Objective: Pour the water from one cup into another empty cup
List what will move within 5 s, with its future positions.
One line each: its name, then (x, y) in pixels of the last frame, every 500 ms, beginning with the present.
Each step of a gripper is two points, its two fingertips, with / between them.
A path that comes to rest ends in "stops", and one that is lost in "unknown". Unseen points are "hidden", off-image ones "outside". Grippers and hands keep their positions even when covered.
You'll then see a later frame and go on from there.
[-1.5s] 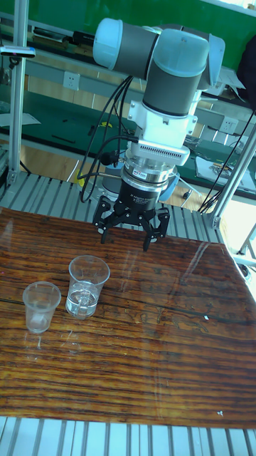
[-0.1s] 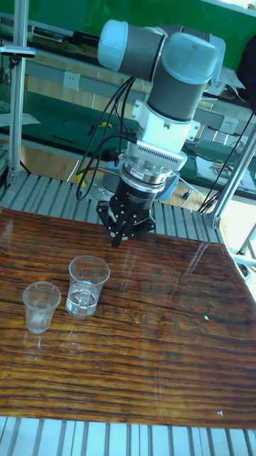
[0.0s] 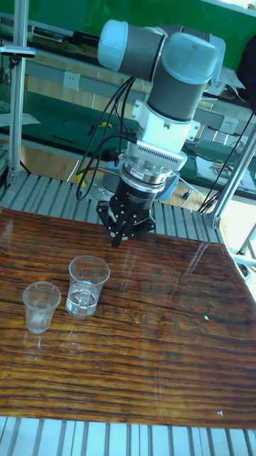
black two-finger gripper: (113, 246)/(116, 247) (114, 248)/(117, 249) (114, 250)/(117, 251) (114, 252)/(117, 253) (113, 254)/(117, 255) (113, 258)/(116, 259) (112, 266)/(115, 266) (110, 273)/(114, 273) (103, 286)/(106, 287) (90, 305)/(94, 305) (83, 317)/(87, 317)

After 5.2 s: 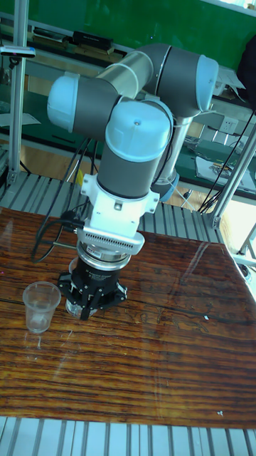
black two-finger gripper: (82, 319)/(86, 320) (79, 316)/(90, 318) (75, 312)/(93, 315) (72, 310)/(95, 314) (71, 311)/(93, 315) (71, 310)/(92, 314) (71, 309)/(92, 313) (72, 308)/(91, 312) stops

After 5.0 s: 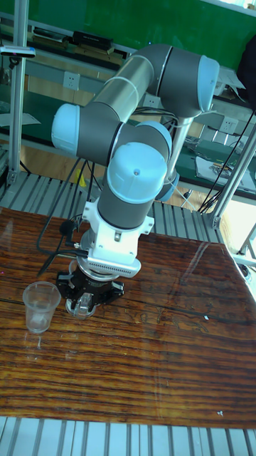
clear mug with handle: (86, 287) (86, 287) (86, 287) (86, 286) (85, 285) (88, 284) (93, 283) (96, 284) (101, 285) (104, 285) (108, 282)
black two-finger gripper: (72, 309)/(90, 312) (73, 308)/(89, 311) (73, 307)/(88, 309) (74, 306)/(88, 309) (75, 306)/(88, 308) (81, 305)/(94, 305) (90, 305)/(104, 301) (98, 304)/(110, 298) (109, 302)/(118, 295) (117, 300)/(124, 291) (123, 294)/(128, 286)

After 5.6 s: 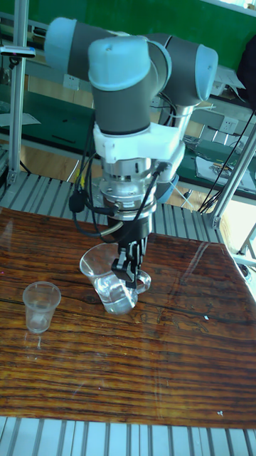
clear mug with handle: (112, 278) (104, 276) (97, 278) (92, 282) (97, 284) (97, 284) (88, 281) (81, 279) (79, 277) (80, 280) (82, 283)
black two-finger gripper: (131, 288)/(134, 279) (124, 283)/(126, 275) (118, 283)/(119, 275) (113, 286)/(114, 278) (119, 287)/(119, 278) (119, 285)/(119, 277) (110, 280)/(111, 272) (103, 276)/(104, 268) (101, 275)/(102, 267) (102, 277)/(103, 269) (103, 280)/(104, 271)

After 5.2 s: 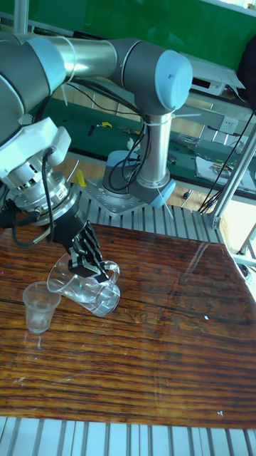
clear mug with handle: (83, 285) (82, 288) (82, 290) (82, 290) (81, 289) (81, 289) (80, 290) (81, 289) (81, 289) (82, 287) (83, 287)
black two-finger gripper: (104, 281)/(105, 272) (102, 283)/(103, 274) (100, 285)/(102, 276) (100, 284)/(102, 275) (99, 283)/(101, 274) (98, 283)/(100, 274) (97, 283)/(99, 274) (98, 283)/(100, 274) (98, 282)/(100, 273) (98, 280)/(100, 272) (98, 279)/(100, 270)

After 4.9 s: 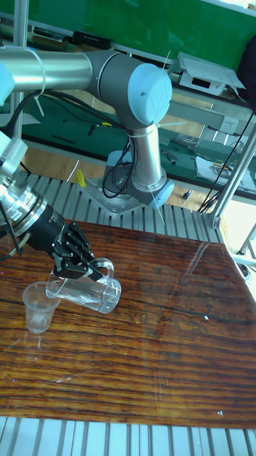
clear mug with handle: (83, 287) (84, 286) (84, 284) (82, 284) (88, 284) (94, 284) (100, 284) (107, 284) (114, 283) (108, 283) (101, 283)
black two-finger gripper: (98, 279)/(100, 270) (99, 278)/(101, 269) (99, 277)/(100, 269) (96, 277)/(98, 269) (103, 282)/(107, 273) (110, 286)/(116, 277) (117, 291)/(125, 281) (122, 294)/(129, 285) (128, 297)/(133, 289) (115, 299)/(124, 292) (103, 300)/(115, 295)

